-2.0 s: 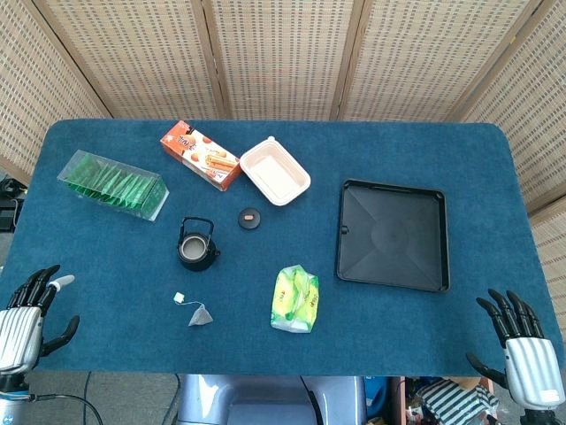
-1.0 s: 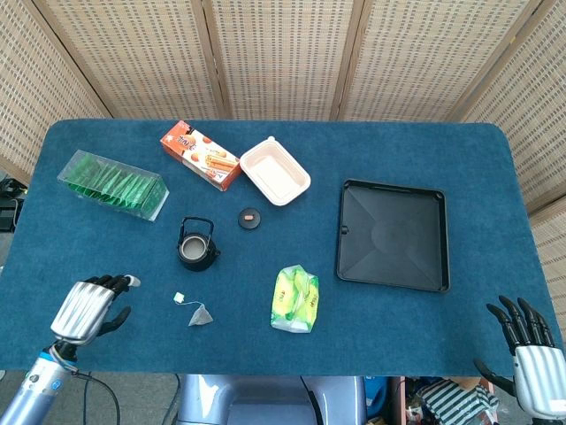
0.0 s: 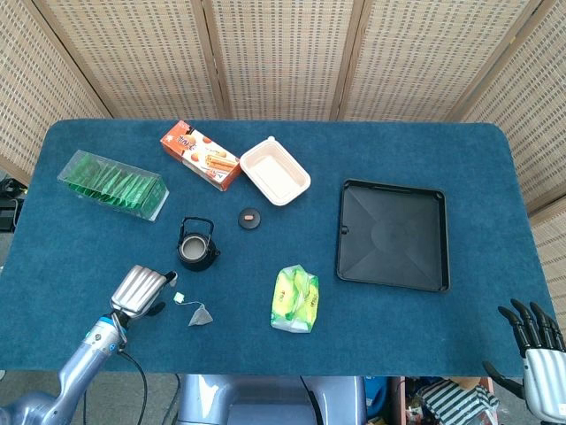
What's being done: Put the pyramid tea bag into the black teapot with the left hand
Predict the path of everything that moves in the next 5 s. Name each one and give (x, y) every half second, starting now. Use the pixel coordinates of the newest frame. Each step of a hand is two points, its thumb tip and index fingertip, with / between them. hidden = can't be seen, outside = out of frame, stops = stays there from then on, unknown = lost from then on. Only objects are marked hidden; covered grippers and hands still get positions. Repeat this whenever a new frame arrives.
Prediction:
pyramid tea bag: (201, 316) (201, 316) (201, 316) (201, 316) (201, 316) (201, 316) (201, 316) (201, 316) (201, 316) (201, 316) (214, 297)
left hand: (164, 304)/(172, 284) (173, 304)/(180, 287) (177, 303)/(181, 289) (179, 302)/(182, 292) (181, 301)/(184, 293) (181, 300)/(183, 294) (181, 300)/(183, 295) (181, 299)/(182, 295) (183, 296)/(184, 292) (187, 290)/(188, 285) (195, 291)/(197, 287)
right hand: (484, 362)/(499, 308) (489, 364)/(505, 310) (492, 367)/(510, 312) (495, 370)/(513, 315) (496, 371)/(515, 317) (496, 372)/(515, 317) (496, 371)/(514, 316) (495, 370)/(515, 316) stops

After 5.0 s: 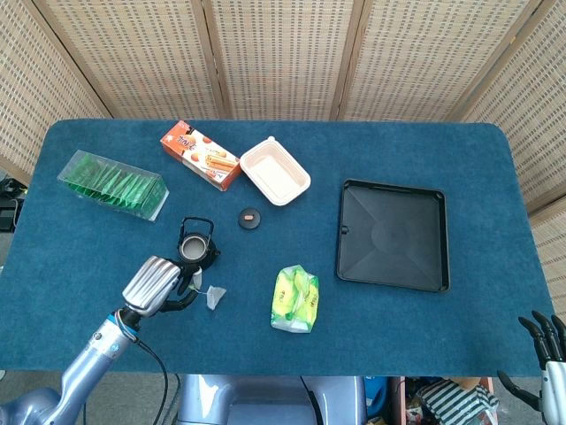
pyramid tea bag: (214, 297) (210, 280) (197, 259) (189, 259) (192, 248) stops
left hand: (195, 291)/(197, 287) (190, 274)/(189, 270) (181, 246)/(179, 241) (180, 231)/(177, 226) (178, 232)/(177, 228) (175, 246)/(174, 242) (171, 266)/(173, 256) (169, 287)/(177, 261) (167, 286)/(181, 261) (166, 271)/(186, 253) (170, 270)/(190, 249)

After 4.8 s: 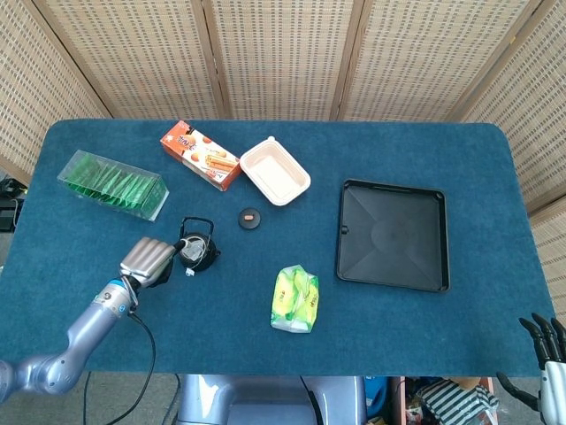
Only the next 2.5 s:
left hand: (168, 269)/(188, 247) (174, 272)/(193, 251) (178, 271)/(195, 249) (166, 266)/(187, 241) (130, 270)/(148, 241) (91, 292)/(100, 257)
right hand: (498, 373)/(520, 319) (499, 374)/(522, 319) (500, 375)/(523, 320) (498, 372)/(522, 318) (492, 366)/(511, 311) (480, 360)/(494, 305)

